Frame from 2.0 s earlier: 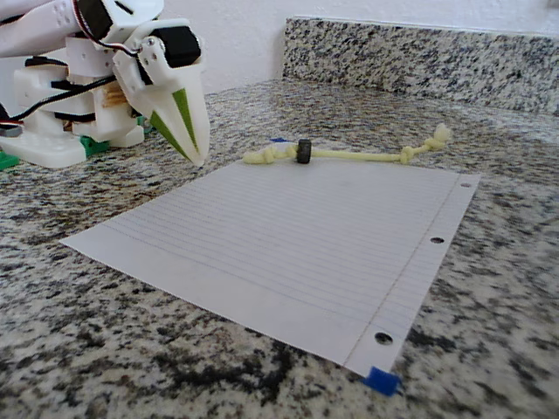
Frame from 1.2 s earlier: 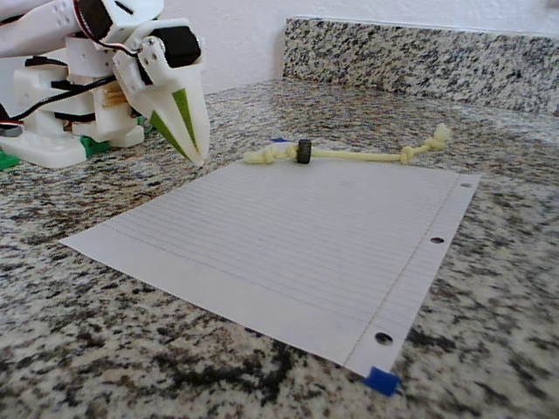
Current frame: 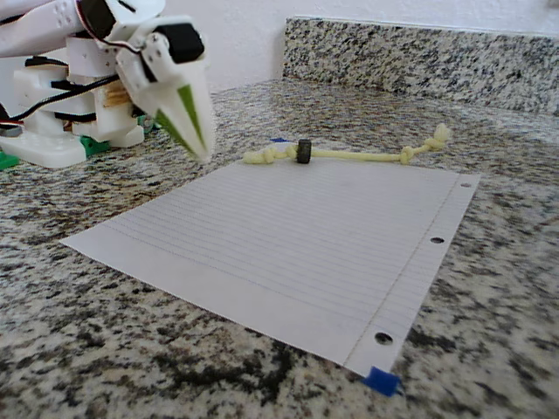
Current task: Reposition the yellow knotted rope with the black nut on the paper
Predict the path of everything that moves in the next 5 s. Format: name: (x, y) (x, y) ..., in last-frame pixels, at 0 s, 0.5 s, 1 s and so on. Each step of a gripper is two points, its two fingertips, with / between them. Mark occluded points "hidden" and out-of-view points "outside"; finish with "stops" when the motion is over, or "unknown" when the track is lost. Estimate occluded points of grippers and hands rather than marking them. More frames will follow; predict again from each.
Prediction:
white gripper with green tape: (203, 162)/(208, 161) (235, 134)/(240, 132) (267, 106)/(273, 104) (300, 78)/(306, 75) (285, 99)/(297, 98) (270, 120)/(288, 122) (259, 139)/(281, 142) (259, 148)/(281, 151) (260, 155)/(280, 158) (262, 157)/(278, 159) (265, 160)/(277, 161)

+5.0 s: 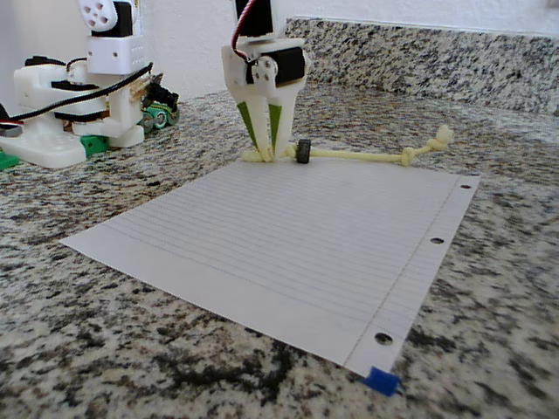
yellow knotted rope with black nut: (344, 154) (333, 125) (321, 96) (274, 92) (219, 95) (180, 106) (207, 146) (217, 167) (223, 182) (226, 191) (226, 191)
white gripper with green tape: (265, 160)/(277, 161) outside outside outside outside outside (218, 31)/(228, 18) (237, 41)/(247, 30) (260, 54)/(272, 45) (259, 70)/(278, 60) (222, 90)/(250, 75)

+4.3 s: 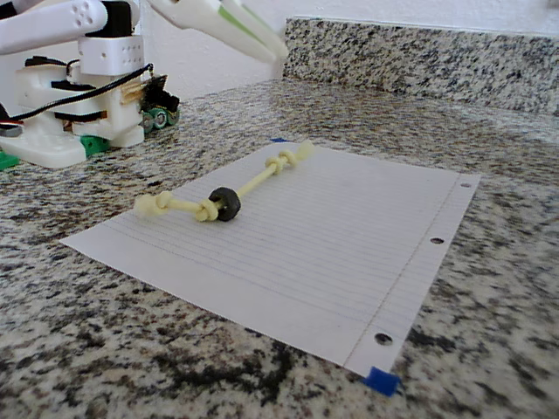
yellow knotted rope with black nut: (226, 191) (226, 191) (226, 191) (226, 191) (226, 191) (226, 191) (226, 191) (225, 191) (223, 192) (222, 192) (171, 154)
white gripper with green tape: (273, 62)/(286, 54) (238, 82)/(265, 68) (192, 102)/(219, 87) (175, 130)/(199, 124) (165, 161)/(187, 165) (162, 186)/(179, 193) (162, 207)/(174, 213) (160, 208)/(171, 214) (158, 209)/(169, 214) (156, 209)/(167, 215) outside

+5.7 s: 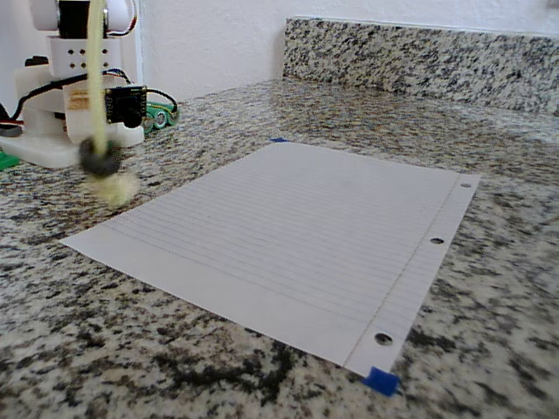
yellow knotted rope with black nut: (99, 100) (146, 109) (194, 118) (208, 136) (223, 151) (242, 163) (246, 174) (245, 183) (245, 193) stops
white gripper with green tape: outside outside outside outside (262, 55)/(276, 39) (279, 75)/(293, 62) (268, 88)/(280, 77) (249, 98)/(259, 91) (230, 108)/(239, 105) (212, 137)/(220, 135) (194, 172)/(201, 170)

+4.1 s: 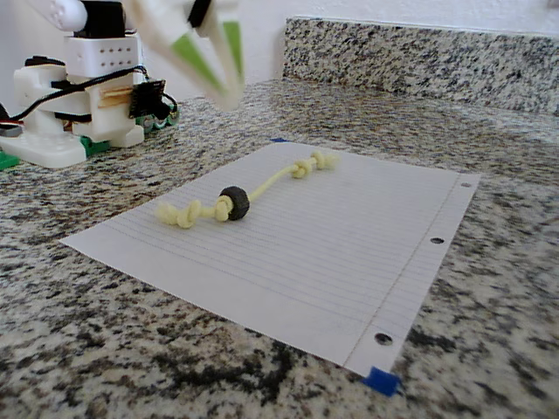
white gripper with green tape: (226, 110)/(235, 107) (208, 144)/(216, 142) (191, 179)/(198, 177) (174, 200)/(180, 200) (166, 183)/(171, 182) (178, 208)/(184, 206) (187, 197)/(194, 196) (191, 134)/(197, 132) (195, 71)/(201, 69) (193, 132)/(198, 131) (192, 169)/(197, 168)

